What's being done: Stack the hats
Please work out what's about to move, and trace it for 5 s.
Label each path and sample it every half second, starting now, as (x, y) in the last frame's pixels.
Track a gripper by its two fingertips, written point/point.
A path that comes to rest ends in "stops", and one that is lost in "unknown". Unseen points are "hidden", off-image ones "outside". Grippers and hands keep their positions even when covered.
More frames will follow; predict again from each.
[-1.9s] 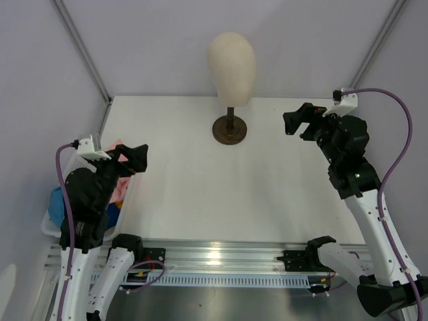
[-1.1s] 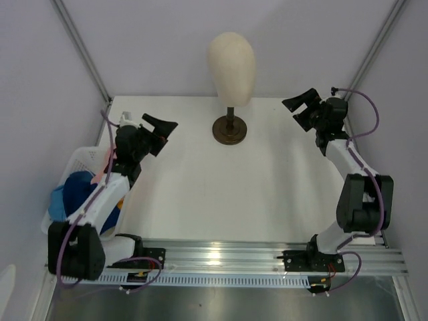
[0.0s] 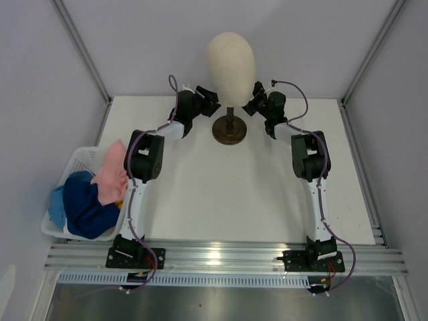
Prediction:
beige mannequin head on wooden stand: (231, 86) (229, 89) (229, 113) (228, 146) (229, 152) stops
robot's left gripper: (221, 105)/(224, 96) (224, 119)/(229, 111) (227, 135)/(234, 128) (222, 166)/(230, 160) (197, 168)/(212, 160) (139, 152)/(161, 146) (119, 164)/(145, 158) (115, 176)/(134, 161) (118, 186)/(128, 172) (126, 174)/(126, 174) (116, 119)/(116, 119)
robot's right gripper: (232, 92)/(238, 103) (228, 107)/(235, 118) (223, 120)/(231, 129) (217, 150)/(229, 157) (246, 152)/(261, 160) (292, 139)/(313, 147) (284, 136)/(305, 140) (281, 135)/(302, 138) (279, 134)/(299, 135) (283, 133)/(303, 135) (296, 128)/(318, 130)

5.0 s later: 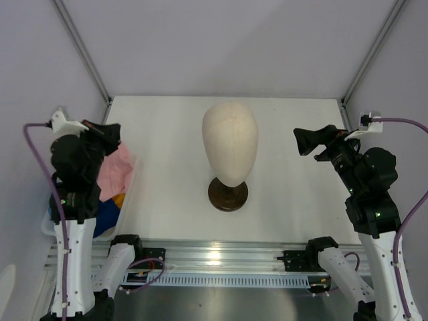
pink bucket hat: (112, 170) (114, 172) (114, 172) (116, 160) (136, 105) (185, 94) (216, 83) (230, 95) (241, 125) (229, 130) (230, 132)
robot's left gripper: (118, 124)/(118, 124) (112, 128)/(133, 116) (119, 171)/(138, 158) (124, 167)/(124, 167) (122, 99)/(122, 99) (172, 79)/(172, 79) (214, 60)/(214, 60) (221, 65)/(221, 65) (240, 106)/(240, 106) (203, 114)/(204, 114) (204, 117)/(207, 116)
robot's right gripper: (296, 128)/(318, 130) (291, 125)/(312, 125) (287, 127)/(308, 129) (290, 127)/(312, 129) (288, 117)/(308, 121) (287, 106)/(301, 105) (290, 105)/(303, 106) (302, 107)/(314, 111) (288, 113)/(297, 122) (281, 119)/(290, 128) (260, 122)/(267, 127)

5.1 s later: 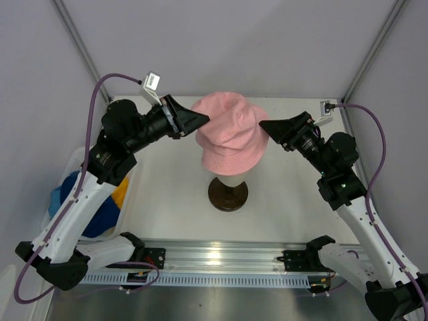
pink bucket hat: (231, 133) (232, 135) (232, 138) (232, 138) (232, 138) (232, 138) (232, 138) (232, 139) (233, 143) stops
robot's left gripper: (204, 117)/(208, 117) (191, 122)/(206, 119) (163, 143)/(175, 134) (191, 142)/(199, 132) (195, 137)/(200, 126) (195, 129)/(196, 117) (200, 121)/(200, 119) (200, 123)/(200, 123) (202, 139)/(202, 139) (196, 142)/(197, 141) (124, 146)/(142, 129)
robot's right gripper: (261, 121)/(267, 126) (266, 123)/(266, 123) (268, 136)/(268, 136) (266, 140)/(266, 140) (265, 140)/(265, 140) (264, 140)/(264, 140) (264, 140)/(264, 140) (268, 140)/(268, 140) (268, 138)/(268, 138) (268, 135)/(269, 135) (291, 122)/(312, 131)

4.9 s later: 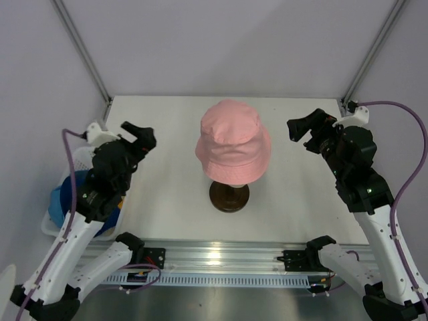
dark blue bucket hat: (89, 206) (89, 206) (89, 206) (89, 206) (89, 206) (89, 205) (97, 189) (130, 126) (158, 73) (220, 70) (226, 91)
robot's left gripper: (132, 145)/(150, 129) (85, 204)/(95, 178) (95, 218)/(107, 193) (97, 203)/(97, 203) (88, 209)/(101, 184) (90, 203)/(95, 195) (93, 173)/(93, 173) (102, 108)/(102, 108) (141, 43)/(141, 43) (206, 36)/(206, 36) (227, 82)/(227, 82)
robot's right gripper: (290, 121)/(311, 130) (286, 135)/(308, 142) (283, 137)/(304, 145) (284, 137)/(305, 144) (283, 137)/(303, 144) (285, 136)/(306, 143) (292, 135)/(312, 143) (288, 123)/(307, 129) (280, 118)/(296, 120) (290, 117)/(307, 122) (291, 114)/(300, 123)

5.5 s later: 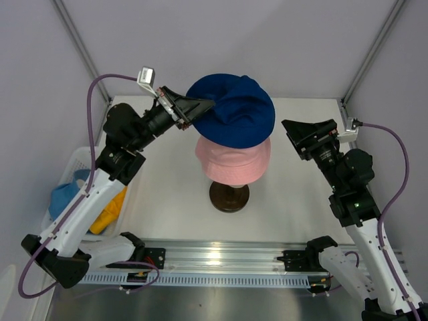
robot's left gripper: (214, 102)/(214, 102) (210, 103)/(210, 103) (212, 106)/(212, 106) (213, 110)/(213, 110) (211, 113)/(211, 113) (209, 114)/(210, 113) (152, 115)/(157, 105) (185, 122)/(192, 113) (183, 110)/(189, 106) (190, 91)/(198, 88) (196, 102)/(198, 101)
robot's right gripper: (284, 120)/(288, 131) (269, 112)/(271, 121) (276, 106)/(275, 114) (276, 107)/(275, 117) (267, 109)/(266, 118) (270, 111)/(270, 111) (274, 114)/(274, 114) (273, 116)/(273, 116) stops

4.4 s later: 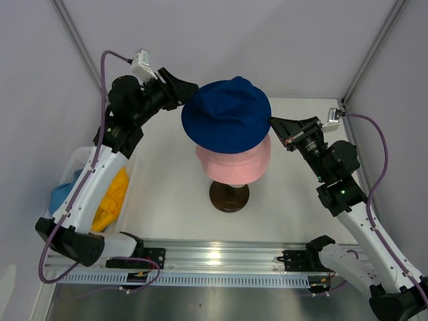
beige mannequin head on wooden stand: (230, 156) (230, 156) (228, 158) (229, 161) (230, 160) (230, 160) (233, 159) (233, 157) (236, 152) (238, 149) (238, 149)
pink bucket hat: (233, 143) (233, 143) (231, 146) (232, 147) (232, 146) (233, 146) (236, 145) (236, 142) (240, 137) (243, 134) (243, 134)
dark blue bucket hat: (227, 116) (227, 117) (225, 122) (225, 123) (221, 113) (223, 125) (228, 129) (227, 130) (228, 126) stops
robot's left gripper: (189, 89)/(197, 86) (193, 101)/(199, 100) (188, 113)/(188, 113) (190, 111)/(190, 111) (186, 83)/(186, 83) (184, 109)/(184, 108) (187, 111)/(187, 109) (189, 119)/(189, 119) (174, 94)/(188, 95) (178, 88)/(195, 93) (175, 86)/(192, 94)
robot's right gripper: (270, 117)/(270, 117) (270, 117)/(270, 117) (272, 118)/(272, 118) (269, 125)/(269, 125) (270, 114)/(270, 114) (273, 113)/(273, 113) (278, 121)/(278, 121) (270, 126)/(270, 126) (265, 112)/(265, 112) (259, 105)/(259, 105) (258, 105)/(258, 105)

